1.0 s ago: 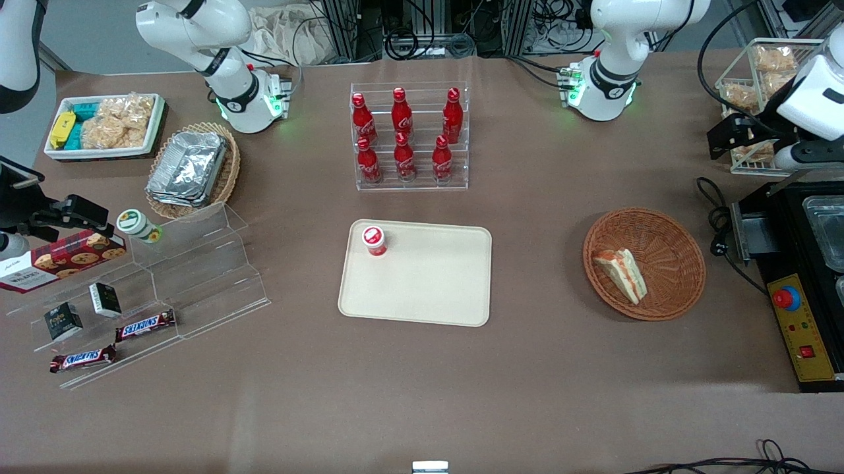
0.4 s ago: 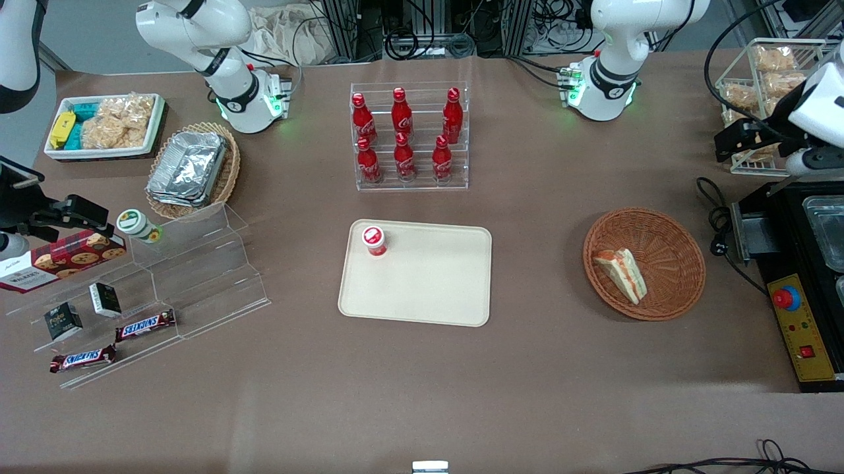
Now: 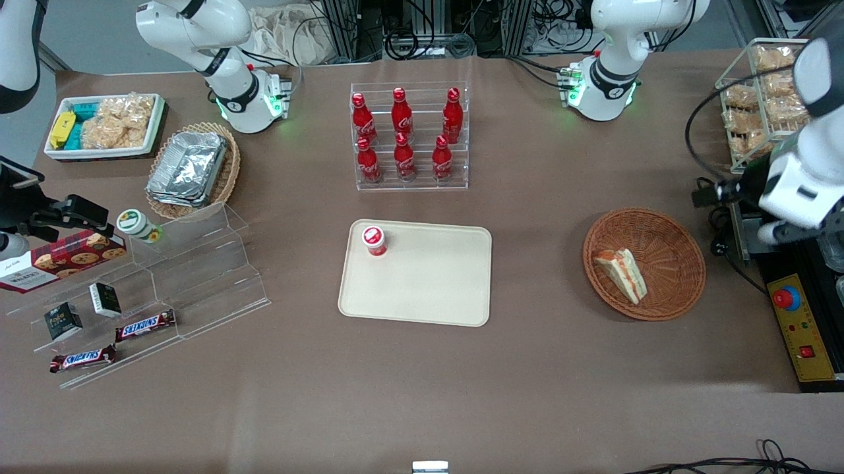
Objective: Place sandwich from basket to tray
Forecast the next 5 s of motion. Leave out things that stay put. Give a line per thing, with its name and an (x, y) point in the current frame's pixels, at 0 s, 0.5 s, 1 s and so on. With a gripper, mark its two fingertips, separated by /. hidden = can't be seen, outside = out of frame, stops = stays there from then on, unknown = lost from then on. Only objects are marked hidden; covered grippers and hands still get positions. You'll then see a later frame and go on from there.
wrapped triangular sandwich: (621, 274) (621, 274) (621, 274) (621, 274) (629, 274) (665, 262) (663, 208) (551, 192) hidden hidden hidden
gripper: (698, 209)/(745, 198) (651, 272)/(685, 249) (623, 287)/(650, 264) (609, 285)/(635, 264) (616, 280)/(628, 271) (666, 259)/(678, 254) (650, 197)/(667, 192) (531, 179)/(548, 176) (478, 251)/(493, 249) (461, 272)/(474, 270) (456, 277)/(477, 274)

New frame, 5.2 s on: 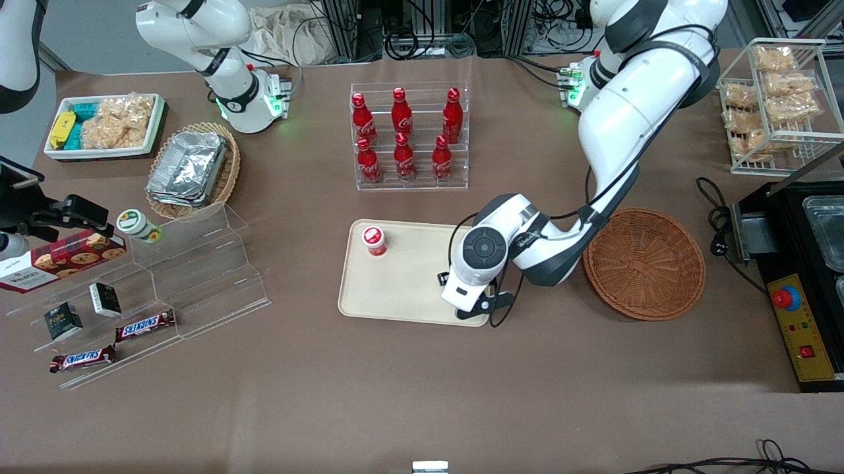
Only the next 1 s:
gripper: (451, 284)/(481, 274) (493, 282)/(530, 258) (589, 283)/(631, 259)

